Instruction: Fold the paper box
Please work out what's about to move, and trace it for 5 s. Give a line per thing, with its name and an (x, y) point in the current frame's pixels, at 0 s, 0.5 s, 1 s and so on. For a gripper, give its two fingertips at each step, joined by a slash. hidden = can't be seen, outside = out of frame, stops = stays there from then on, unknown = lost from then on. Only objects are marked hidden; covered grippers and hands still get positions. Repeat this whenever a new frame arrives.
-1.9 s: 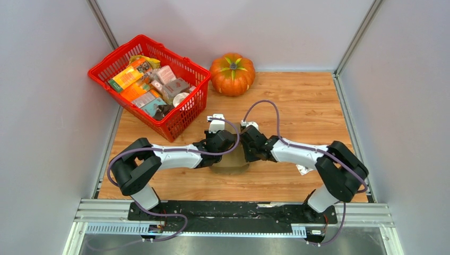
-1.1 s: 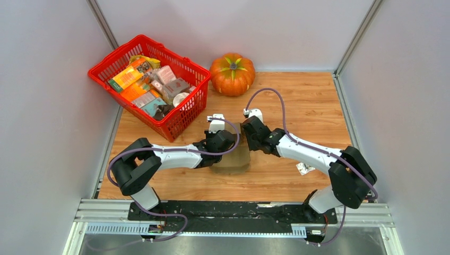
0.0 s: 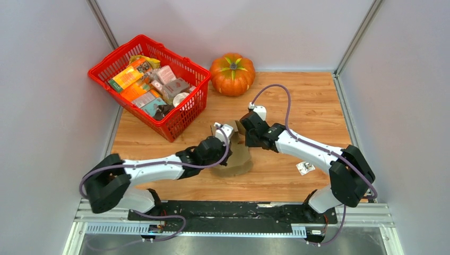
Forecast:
brown cardboard box: (231, 149) (229, 148) (227, 148) (227, 148) (225, 149) (226, 149) (225, 149) (224, 150) stops
robot's left gripper: (232, 152)/(232, 152) (245, 152)/(245, 152) (239, 159)/(239, 159) (240, 159)/(240, 159) (239, 159)/(239, 159) (239, 159)/(239, 159) (239, 160)/(239, 160) (238, 161)/(238, 161) (229, 154)/(230, 154) (197, 148)/(203, 149) (203, 139)/(210, 141)
robot's right gripper: (249, 141)/(249, 141) (252, 145)/(252, 145) (249, 145)/(249, 145) (245, 146)/(245, 146) (235, 148)/(242, 150) (254, 131)/(265, 132) (247, 137)/(254, 134) (234, 142)/(240, 136) (231, 144)/(236, 138) (228, 147)/(234, 140) (226, 139)/(232, 134)

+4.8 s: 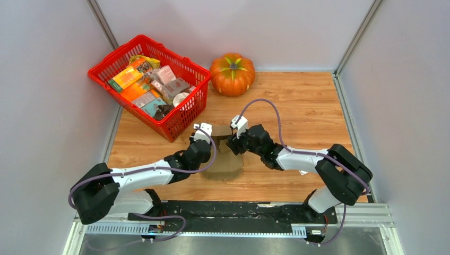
robot's left gripper: (200, 142)/(207, 144) (205, 138)/(209, 139) (205, 136)/(205, 136) (205, 137)/(205, 137) (209, 138)/(209, 138) (210, 139)/(210, 139) (214, 140)/(214, 140) (212, 142)/(222, 145) (222, 172)/(227, 182) (236, 180)/(238, 188) (234, 176)/(234, 176)
robot's right gripper: (227, 143)/(233, 136) (226, 138)/(230, 135) (223, 135)/(228, 131) (226, 129)/(227, 129) (228, 130)/(229, 130) (229, 127)/(230, 127) (228, 137)/(243, 131) (238, 151)/(256, 145) (257, 156)/(275, 158) (274, 146)/(291, 148) (277, 147)/(294, 150)

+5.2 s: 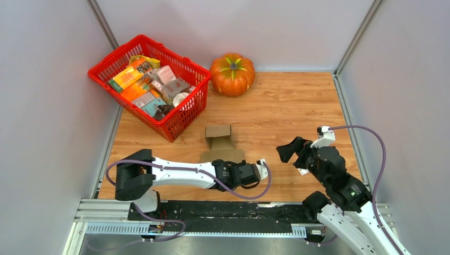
brown cardboard box: (221, 148) (230, 151) (225, 154) (223, 159) (223, 162) (224, 162) (226, 160) (228, 159) (229, 159) (231, 161) (231, 165)
robot's left gripper: (233, 171)/(233, 171) (237, 141)/(237, 141) (223, 135)/(223, 135) (217, 141)/(217, 141) (214, 141)/(215, 140) (197, 142)/(206, 136) (202, 156)/(211, 155) (206, 155)/(213, 156) (208, 164)/(215, 164) (215, 167)/(222, 167) (208, 161)/(218, 161)
robot's right gripper: (278, 148)/(295, 151) (271, 151)/(289, 151) (243, 176)/(258, 162) (230, 170)/(244, 155) (229, 162)/(245, 147) (233, 151)/(251, 138) (236, 145)/(255, 132) (234, 144)/(252, 131) (231, 139)/(250, 126) (231, 136)/(251, 125) (274, 129)/(297, 130)

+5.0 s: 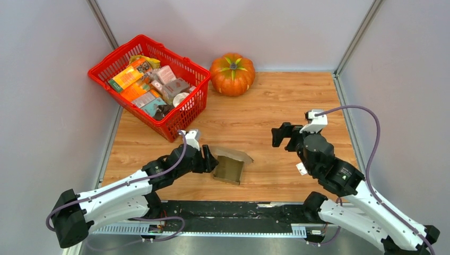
small white packet: (305, 167) (305, 167) (305, 167) (305, 167) (302, 167) (292, 166) (274, 171) (257, 179) hidden (228, 168) (228, 168)
robot's left gripper: (207, 161)/(218, 162) (219, 152)/(227, 154) (228, 151)/(236, 154) (229, 148)/(237, 151) (229, 147)/(236, 149) (229, 146)/(236, 149) (225, 145)/(233, 147) (221, 145)/(229, 147) (218, 143)/(225, 145) (216, 144)/(224, 145) (214, 147)/(221, 148)
robot's right gripper: (273, 129)/(295, 130) (283, 140)/(302, 150) (307, 153)/(319, 171) (304, 157)/(316, 172) (304, 160)/(311, 169) (298, 158)/(304, 165) (273, 163)/(281, 166) (240, 170)/(248, 167) (221, 161)/(240, 151) (240, 163)/(259, 152) (247, 155)/(261, 148)

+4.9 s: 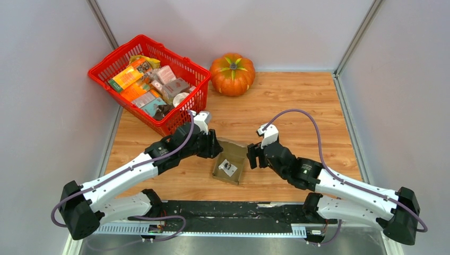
brown cardboard box: (231, 161) (231, 160) (231, 160) (230, 155) (228, 148) (228, 140) (233, 139) (236, 140) (236, 145) (234, 147) (235, 149)
small white packet: (228, 168) (228, 168) (228, 168) (227, 164) (225, 158) (226, 150) (232, 148) stops
robot's left gripper: (215, 147)/(222, 148) (200, 147)/(211, 150) (208, 142)/(218, 145) (213, 140)/(217, 142) (217, 142)/(217, 142) (217, 128)/(217, 128) (221, 127)/(221, 127) (226, 129)/(226, 129) (228, 134)/(228, 134) (226, 140)/(226, 140) (225, 142)/(225, 142)
robot's right gripper: (248, 155)/(263, 148) (246, 152)/(254, 148) (246, 152)/(251, 149) (247, 152)/(249, 151) (246, 150)/(246, 150) (244, 132)/(244, 132) (247, 128)/(248, 128) (249, 131)/(250, 131) (250, 140)/(252, 140) (248, 145)/(250, 145) (247, 145)/(249, 145)

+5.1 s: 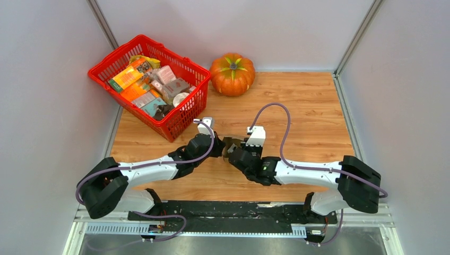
brown cardboard box: (235, 149) (235, 149) (233, 150) (231, 152) (232, 152) (231, 155) (231, 158) (234, 160) stops
robot's left gripper: (224, 143)/(224, 143) (223, 146)/(223, 146) (217, 149)/(223, 150) (205, 162)/(209, 163) (214, 142)/(218, 143) (229, 147)/(231, 147) (226, 155)/(228, 155) (221, 152)/(225, 152) (208, 152)/(217, 153) (208, 154)/(218, 155) (210, 154)/(221, 154)
robot's right gripper: (247, 146)/(249, 146) (248, 154)/(262, 153) (249, 161)/(269, 155) (237, 146)/(246, 144) (232, 150)/(237, 149) (234, 159)/(240, 158) (237, 161)/(241, 161) (241, 160)/(248, 159) (248, 151)/(253, 152) stops

